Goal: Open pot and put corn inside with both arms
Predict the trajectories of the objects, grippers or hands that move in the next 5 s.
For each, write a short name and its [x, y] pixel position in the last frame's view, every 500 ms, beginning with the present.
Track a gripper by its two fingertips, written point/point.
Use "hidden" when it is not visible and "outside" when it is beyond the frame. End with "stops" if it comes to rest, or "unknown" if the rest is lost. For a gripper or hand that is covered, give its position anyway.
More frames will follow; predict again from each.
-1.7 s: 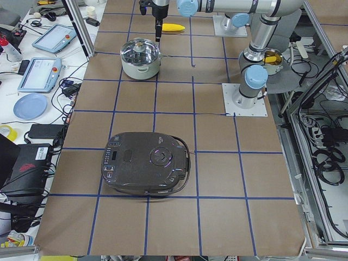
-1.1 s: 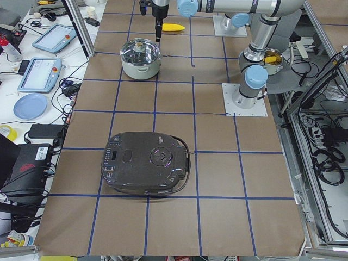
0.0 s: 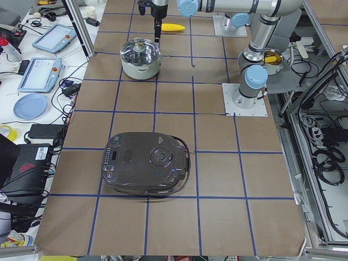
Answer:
glass pot lid: [140, 51] [140, 51] [140, 51] [140, 51] [140, 51] [138, 54] [135, 58] [132, 61] [135, 78] [143, 102] [147, 106]
left gripper: [157, 43]/[157, 38] [151, 50]/[151, 44] [146, 53]/[146, 46] [141, 51]/[142, 45] [137, 50]/[137, 44] [134, 52]/[134, 47] [131, 55]/[131, 51] [129, 59]/[129, 55] [132, 76]/[133, 72] [139, 100]/[140, 96] [142, 103]/[143, 98]
right gripper: outside outside outside outside outside outside outside [166, 21]/[166, 16] [168, 25]/[168, 20] [170, 31]/[170, 26] [167, 29]/[167, 24]

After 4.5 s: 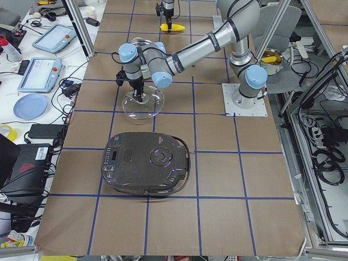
glass pot lid: [143, 103] [147, 106] [151, 109] stops
yellow corn cob: [172, 27] [170, 25] [169, 22] hidden hidden hidden hidden [142, 44] [142, 53] [140, 59] [139, 59]
left gripper: [140, 102]/[140, 97] [143, 103]/[143, 98] [146, 105]/[146, 99] [145, 78]/[145, 72] [147, 58]/[148, 52] [152, 50]/[152, 44] [157, 42]/[157, 37] [159, 38]/[160, 33] stops
right gripper: [170, 32]/[170, 26] [167, 29]/[167, 23] [164, 26]/[165, 21] outside outside outside outside [136, 48]/[136, 43] [136, 54]/[137, 48] [135, 54]/[136, 48] outside

